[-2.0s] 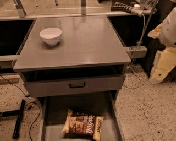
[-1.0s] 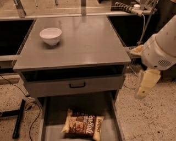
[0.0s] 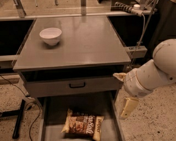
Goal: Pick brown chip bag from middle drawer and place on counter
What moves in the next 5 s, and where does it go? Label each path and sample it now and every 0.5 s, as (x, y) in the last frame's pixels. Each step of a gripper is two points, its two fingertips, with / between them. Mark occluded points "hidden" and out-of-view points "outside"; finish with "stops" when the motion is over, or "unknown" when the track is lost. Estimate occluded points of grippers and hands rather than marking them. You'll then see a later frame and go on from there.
robot gripper: (113, 75)/(122, 118) (109, 86)/(115, 126) (106, 98)/(111, 135) (103, 103)/(106, 139) (101, 107)/(104, 140) (96, 113)/(98, 140) (90, 117)/(93, 140) (88, 114)/(88, 140) (87, 112)/(86, 140) (89, 114)/(86, 139) (87, 117)/(85, 134)

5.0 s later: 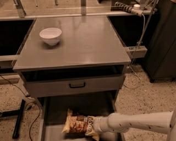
brown chip bag: (83, 124) (82, 124) (81, 124) (82, 123) (82, 122) (84, 117) (86, 113) (95, 99) (103, 86) (100, 73) (97, 59)
robot gripper: (87, 117)/(85, 134) (87, 119)/(85, 132) (86, 120)/(85, 131) (87, 119)/(87, 128) (88, 119)/(89, 125) (90, 114)/(91, 121) (92, 110)/(92, 116) (105, 95)/(106, 102) (116, 82)/(117, 90) (113, 68)/(113, 76) (109, 54)/(109, 62)

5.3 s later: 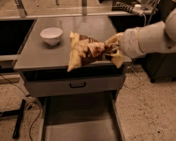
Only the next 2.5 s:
brown chip bag: (96, 51) (92, 43) (91, 37) (93, 32) (93, 32) (93, 36)
robot gripper: (107, 45)/(107, 53) (101, 37)/(101, 46) (100, 30)/(99, 40) (101, 26)/(100, 36) (101, 26)/(100, 36) (100, 24)/(99, 39)

